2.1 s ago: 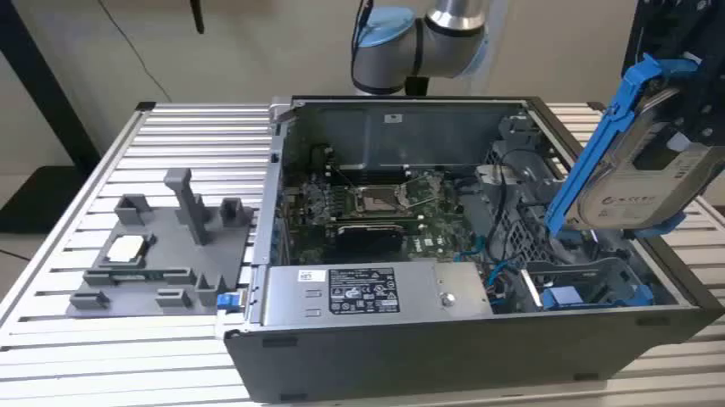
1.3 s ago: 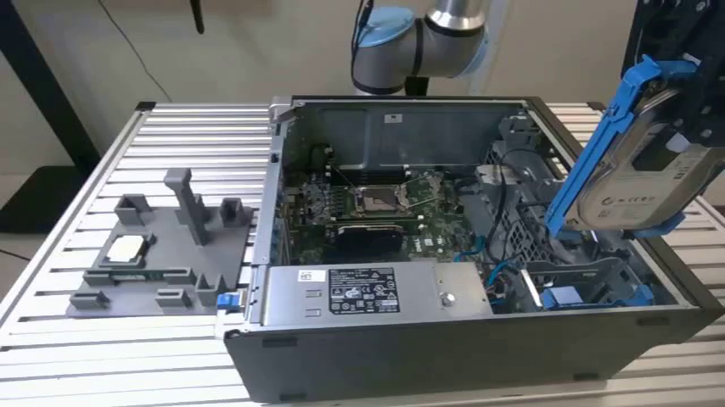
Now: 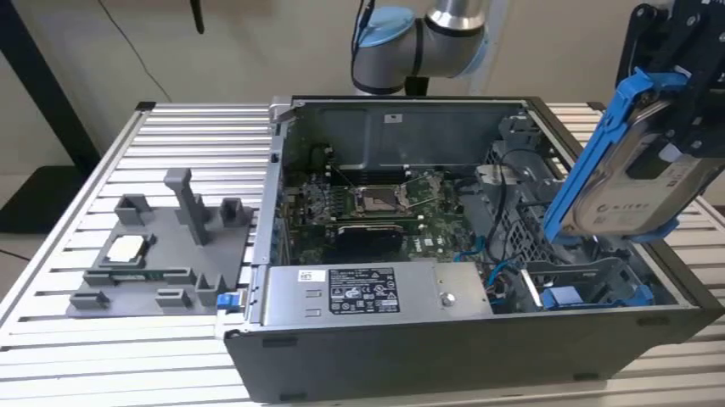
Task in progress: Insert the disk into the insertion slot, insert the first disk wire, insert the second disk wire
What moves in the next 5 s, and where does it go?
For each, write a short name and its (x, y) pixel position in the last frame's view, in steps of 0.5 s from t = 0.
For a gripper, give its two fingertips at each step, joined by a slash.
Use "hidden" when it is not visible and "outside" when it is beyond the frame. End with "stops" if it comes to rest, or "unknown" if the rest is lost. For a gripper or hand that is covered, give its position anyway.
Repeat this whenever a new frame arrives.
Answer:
hard disk in blue caddy: (633, 163) (630, 166) (628, 169) (626, 173) (623, 176) (620, 182) (616, 188) (614, 192) stops
gripper: (621, 156)/(639, 174) (619, 159)/(637, 177) (617, 162)/(635, 180) (616, 165)/(633, 183) (613, 168)/(630, 186) (611, 173)/(628, 191) (608, 179)/(624, 198) (606, 185)/(622, 204) stops

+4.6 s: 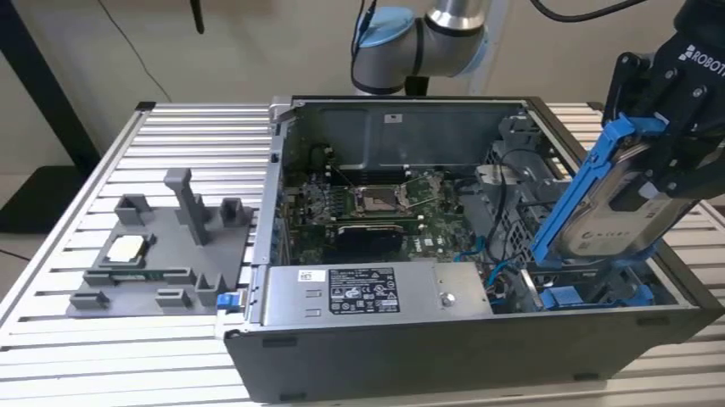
hard disk in blue caddy: (612, 196) (612, 196) (611, 199) (608, 206) (605, 213) (602, 220) (599, 226) (596, 232) (593, 238) (589, 246) (585, 260)
gripper: (606, 188)/(622, 207) (606, 188)/(622, 207) (606, 190)/(622, 209) (604, 197)/(619, 216) (603, 205)/(618, 223) (600, 212)/(615, 230) (597, 218)/(611, 237) (593, 225)/(607, 243) (590, 231)/(603, 250) (587, 236)/(600, 255) (587, 236)/(600, 255)

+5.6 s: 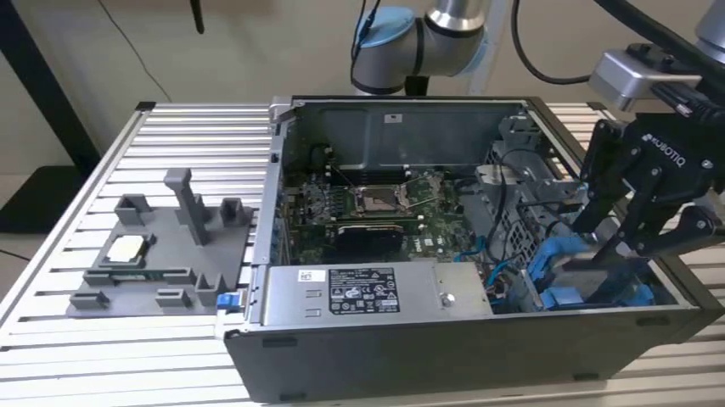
gripper: (585, 233)/(602, 258) (588, 224)/(610, 254) (592, 216)/(615, 246) (587, 210)/(609, 240) (577, 202)/(597, 230) (574, 196)/(593, 224) (572, 194)/(591, 222) (568, 191)/(586, 218) stops

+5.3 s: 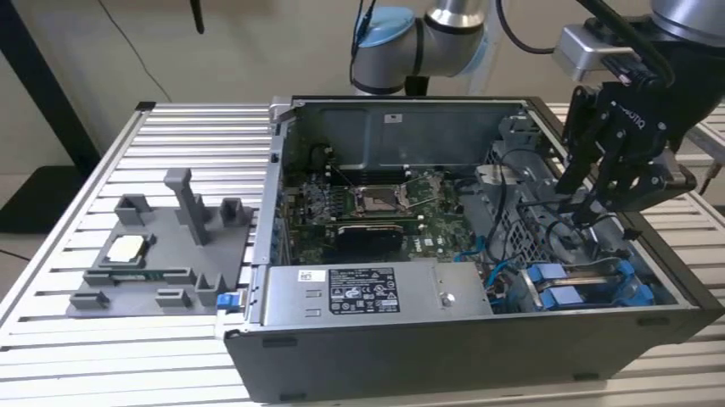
black disk cable: (545, 205) (545, 205) (545, 205) (545, 205) (545, 205) (545, 205) (545, 205) (546, 207) (548, 211) (551, 215) (554, 218)
gripper: (565, 192)/(582, 218) (564, 192)/(580, 219) (563, 193)/(579, 218) (567, 201)/(573, 211) (568, 202)/(572, 209) (568, 202)/(572, 209) (568, 202)/(572, 209) (570, 207)/(574, 213) (574, 214)/(579, 220) (580, 221)/(585, 227) (586, 228)/(591, 235)

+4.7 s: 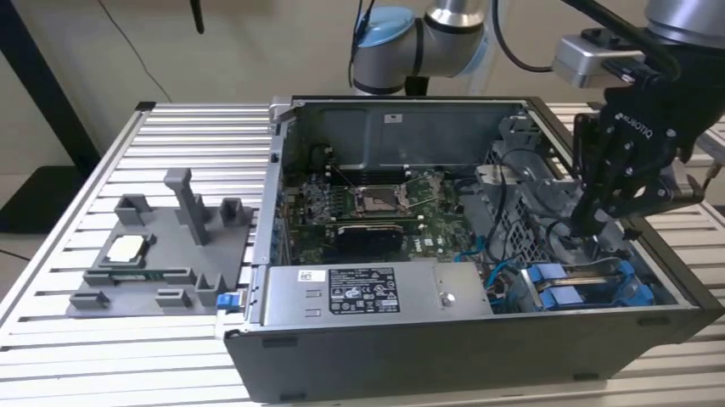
gripper: (582, 224)/(587, 230) (587, 231)/(593, 237) (591, 235)/(597, 241) (591, 235)/(597, 241) (591, 235)/(597, 241) (591, 236)/(597, 243) stops

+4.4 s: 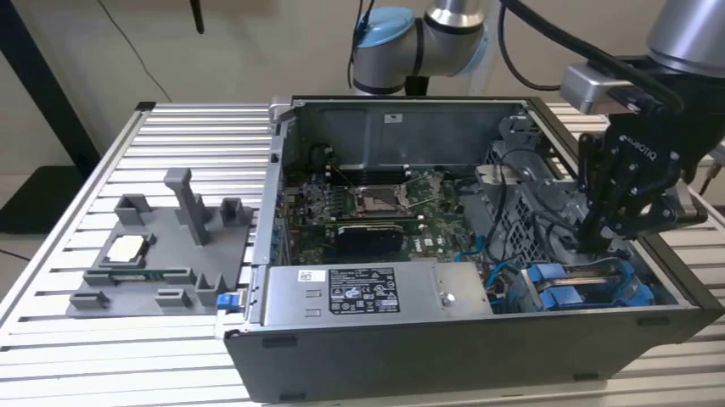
gripper: (589, 240)/(594, 247) (589, 240)/(594, 247) (589, 240)/(594, 247) (589, 241)/(594, 247) (588, 242)/(594, 249) (591, 245)/(596, 251) (596, 248)/(602, 254) (598, 251)/(604, 258) stops

